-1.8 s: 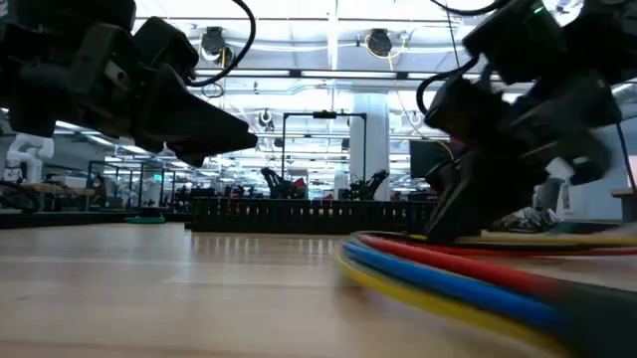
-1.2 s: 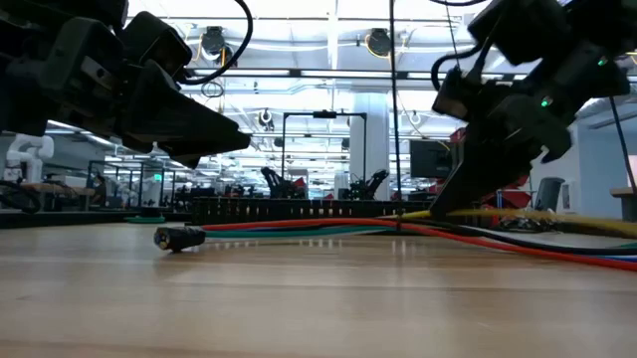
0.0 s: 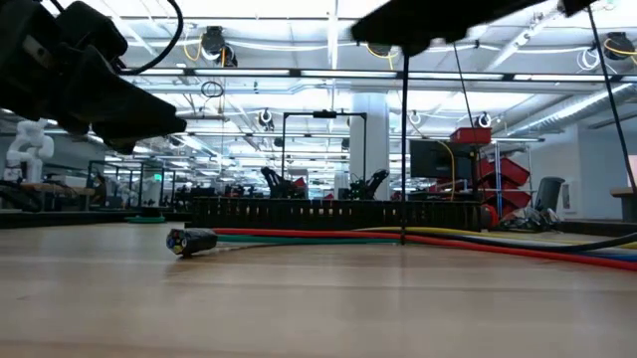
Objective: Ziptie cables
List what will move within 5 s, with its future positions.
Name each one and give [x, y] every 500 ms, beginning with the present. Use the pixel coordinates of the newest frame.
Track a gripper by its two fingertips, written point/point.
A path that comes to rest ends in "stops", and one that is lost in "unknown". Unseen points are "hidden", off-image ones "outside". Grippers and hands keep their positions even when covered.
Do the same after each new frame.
robot's left gripper: [181, 120]/[170, 108] [144, 129]/[121, 115] [98, 221]/[68, 222] [5, 202]/outside outside outside outside outside [13, 234]/outside outside [19, 251]/[19, 251]
robot's right gripper: [354, 29]/[350, 33] [235, 117]/[237, 118] [259, 131]/[260, 131] [260, 132]/[261, 132] [258, 129]/[258, 129] [257, 128]/[257, 128] [257, 128]/[258, 129] [257, 128]/[258, 129] [258, 130]/[259, 130] [259, 131]/[260, 131] [270, 111]/[270, 112]

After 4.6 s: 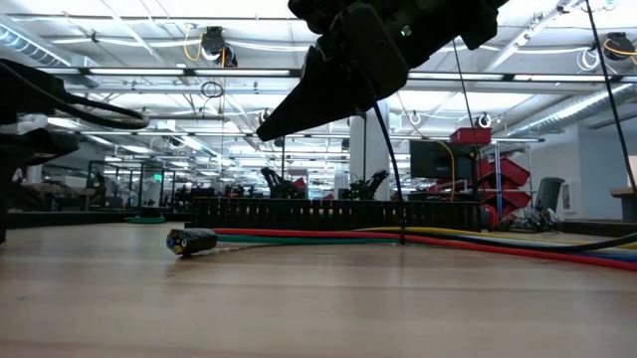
black zip tie: hidden hidden [22, 252] [22, 252] [22, 252] [22, 252] [22, 252] [19, 252] [31, 227] [82, 171] [121, 145]
robot's left gripper: outside [40, 243]/[40, 243] [90, 239]/[90, 239] [47, 215]/[47, 215] [29, 226]/[29, 226] [42, 231]/[27, 233] [66, 226]/[28, 233] [53, 261]/[10, 270] [41, 277]/[40, 277] [90, 142]/[90, 142] [115, 141]/[115, 141]
robot's right gripper: [260, 132]/[260, 132] [276, 91]/[276, 92] [333, 82]/[334, 82] [330, 91]/[331, 92] [351, 82]/[351, 82] [367, 111]/[367, 112] [368, 112]/[369, 113] [373, 108]/[373, 110] [373, 108]/[373, 110] [333, 148]/[335, 149] [181, 121]/[193, 133]

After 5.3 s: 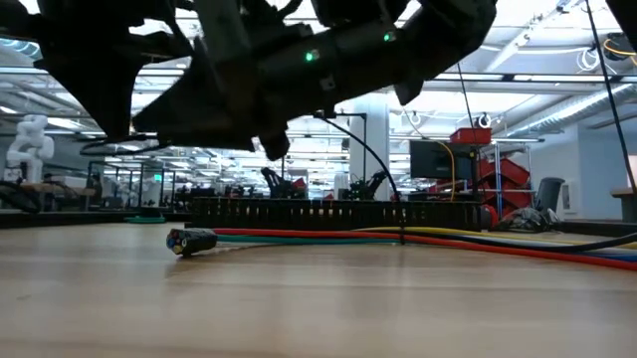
black zip tie: [124, 146] [161, 162] [179, 156] [164, 114] [215, 74] [225, 66] [227, 58] [227, 68] [223, 72] [198, 96] [182, 138]
robot's left gripper: [125, 140]/[125, 140] [133, 138]/[133, 138] [132, 131]/[129, 132] outside [158, 15]/[151, 10] [196, 14]/[189, 3] [201, 28]/[197, 20] [201, 17]/[194, 7] [206, 19]/[206, 19] [187, 78]/[187, 78] [174, 98]/[174, 98]
robot's right gripper: [143, 122]/[162, 134] [165, 152]/[175, 156] [175, 155]/[175, 155] [162, 126]/[162, 126] [222, 85]/[222, 85] [215, 74]/[215, 74] [217, 66]/[217, 66] [216, 82]/[216, 82] [218, 78]/[218, 78] [228, 139]/[232, 140] [276, 180]/[272, 176]

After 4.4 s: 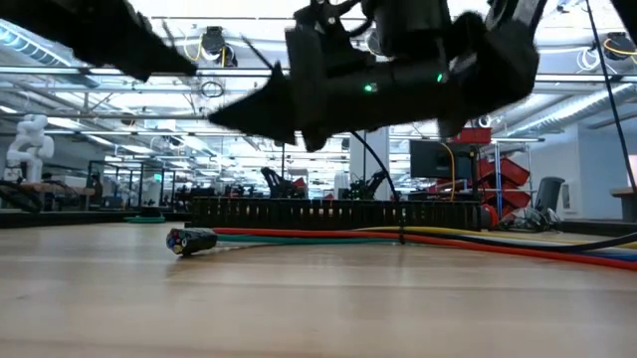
multicolored cable bundle: [428, 240] [428, 240] [428, 240] [429, 239] [436, 239] [422, 237] [403, 236] [404, 238] stops
black zip tie: [201, 87] [185, 129] [169, 171] [169, 178] [171, 183] [188, 176] [208, 167] [210, 179] [212, 187] [218, 188] [222, 185]
robot's left gripper: [194, 65]/[194, 65] [175, 97]/[175, 97] [180, 119]/[180, 119] [183, 127]/[183, 127] [184, 137]/[184, 137] [184, 138]/[184, 138] [210, 118]/[210, 118] [220, 145]/[220, 145] [236, 131]/[236, 131] [229, 110]/[228, 109] [208, 142]/[204, 141]
robot's right gripper: [213, 114]/[216, 116] [278, 171]/[274, 167] [291, 234]/[284, 226] [293, 240]/[288, 234] [295, 248]/[295, 248] [290, 209]/[290, 209] [261, 199]/[261, 199] [246, 186]/[249, 182] [220, 152]/[224, 152] [224, 149]/[224, 149] [229, 156]/[229, 156]

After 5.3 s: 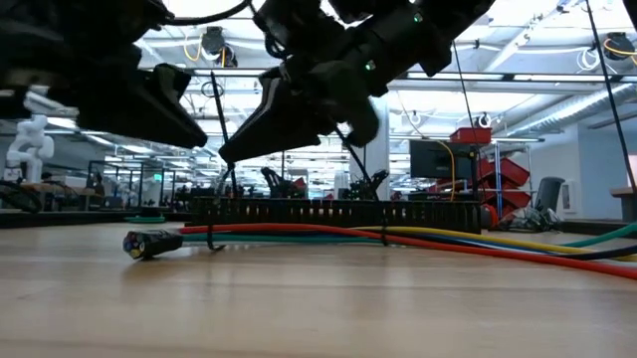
black zip tie: [222, 181] [229, 174] [231, 174] [230, 175] [231, 176] [232, 178] [240, 182] [226, 192] [210, 200] [231, 193] [242, 190]
robot's left gripper: [205, 139]/[197, 141] [237, 152]/[219, 157] [245, 147]/[220, 151] [239, 147]/[221, 149] [250, 163]/[232, 166] [243, 149]/[225, 150] [232, 144]/[230, 144] [233, 191]/[232, 191] [239, 208]/[238, 208] [256, 181]/[256, 181] [265, 179]/[265, 179]
robot's right gripper: [224, 153]/[224, 153] [228, 142]/[228, 142] [228, 140]/[228, 140] [225, 136]/[225, 136] [227, 135]/[227, 135] [228, 134]/[228, 134] [231, 139]/[231, 139] [237, 132]/[237, 132] [248, 123]/[248, 123] [297, 116]/[299, 118] [265, 144]/[270, 147]

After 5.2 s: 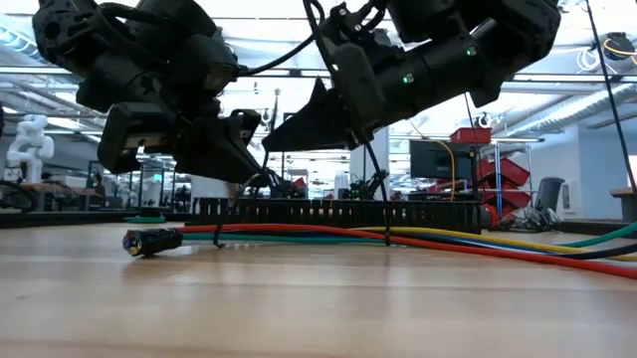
black zip tie: [246, 189] [248, 187] [246, 187] [245, 187] [237, 187] [237, 184] [242, 179] [241, 176] [240, 175] [242, 180] [245, 184]
robot's left gripper: [264, 180]/[264, 180] [263, 179]/[263, 179] [261, 180]/[261, 180] [258, 180]/[258, 180] [263, 170]/[242, 176] [261, 136]/[237, 136] [258, 139]/[241, 138] [256, 143]/[237, 141] [251, 147]/[232, 142] [250, 146]/[236, 141] [240, 147]/[238, 146]
robot's right gripper: [264, 142]/[268, 144] [274, 162]/[278, 161] [262, 144]/[265, 145] [262, 143]/[262, 143] [259, 148]/[259, 148] [255, 140]/[255, 140] [252, 129]/[252, 129] [250, 122]/[250, 122] [245, 115]/[245, 115] [239, 106]/[239, 106] [242, 111]/[242, 111]

